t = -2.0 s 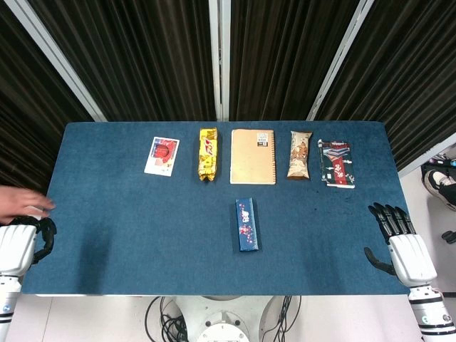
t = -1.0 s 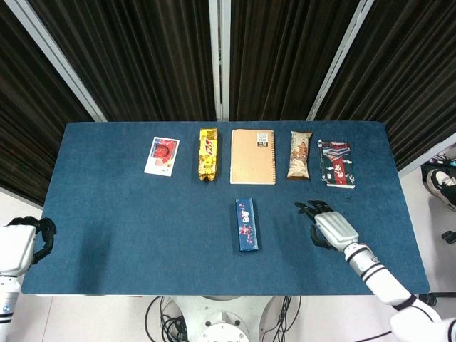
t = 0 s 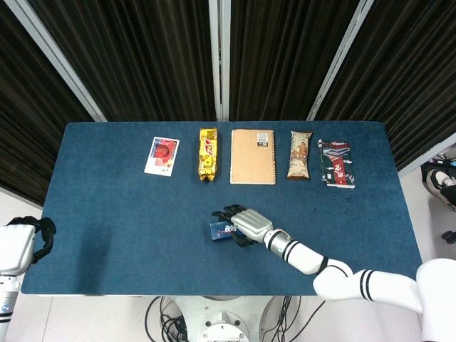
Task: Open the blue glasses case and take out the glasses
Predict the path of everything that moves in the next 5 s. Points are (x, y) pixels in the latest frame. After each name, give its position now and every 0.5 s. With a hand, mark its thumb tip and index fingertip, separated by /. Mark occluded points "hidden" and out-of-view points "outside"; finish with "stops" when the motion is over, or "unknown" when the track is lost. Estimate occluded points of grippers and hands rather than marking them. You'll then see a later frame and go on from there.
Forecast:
blue glasses case: (235, 228) (235, 229) (234, 229) (233, 228) (232, 227) (232, 221) (231, 217) (231, 217) (238, 227) (241, 230) (253, 230)
thin-framed glasses: hidden hidden hidden hidden hidden (236, 227) (236, 227) (236, 227) (235, 237) hidden (247, 238)
right robot hand: (232, 232)/(212, 214) (240, 237)/(221, 216) (242, 237)/(225, 219) (239, 234)/(225, 219) (237, 229)/(223, 216) (230, 213)/(214, 192) (250, 216)/(233, 195) (261, 229)/(241, 208) (258, 252)/(234, 232) (225, 254)/(199, 238) (230, 237)/(207, 219)

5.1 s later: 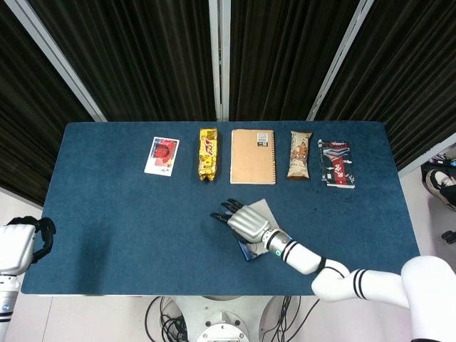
blue glasses case: (256, 229) (272, 242) (266, 239) (251, 232) (254, 231) (256, 234) (256, 233) (253, 226) (240, 213) (240, 217) (242, 217)
thin-framed glasses: (247, 238) (261, 233) (256, 230) (244, 222) (246, 220) (248, 222) (248, 221) (246, 215) (236, 210) (248, 235) (250, 239)
right robot hand: (233, 232)/(211, 214) (268, 222)/(249, 202) (258, 227)/(242, 207) (241, 218)/(226, 199) (250, 218)/(237, 200) (251, 219)/(241, 204) (251, 216)/(244, 208) (248, 210)/(240, 203) (237, 201)/(230, 192) (236, 204)/(228, 191) (241, 216)/(227, 188)

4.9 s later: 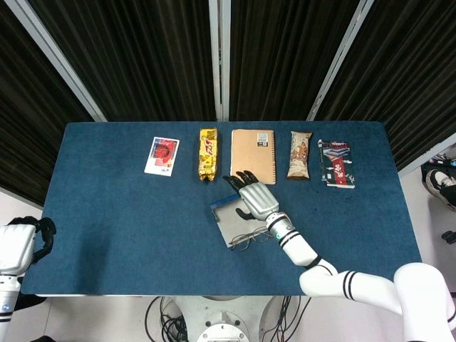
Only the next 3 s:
thin-framed glasses: (250, 239) (250, 239) (250, 239) (244, 240) (219, 248) (196, 249) (192, 245)
right robot hand: (237, 209)/(223, 177) (254, 240)/(244, 228) (253, 239)/(248, 232) (246, 239)/(243, 234) (221, 246)/(216, 241) (220, 238)/(205, 223) (249, 223)/(227, 194)

